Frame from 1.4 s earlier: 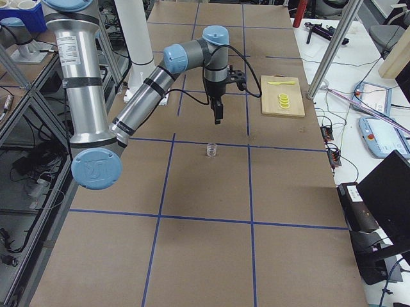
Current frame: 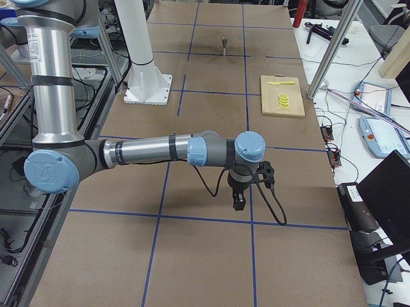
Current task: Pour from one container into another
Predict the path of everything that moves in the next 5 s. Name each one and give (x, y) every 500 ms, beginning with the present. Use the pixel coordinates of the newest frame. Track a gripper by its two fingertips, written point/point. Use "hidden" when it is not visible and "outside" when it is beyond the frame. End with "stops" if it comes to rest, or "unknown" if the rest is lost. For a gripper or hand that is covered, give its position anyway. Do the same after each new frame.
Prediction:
robot's right gripper: (232, 185)/(236, 207) (234, 192)/(235, 215) (235, 192)/(235, 216) (238, 194)/(238, 217) (239, 197)/(238, 221) stops

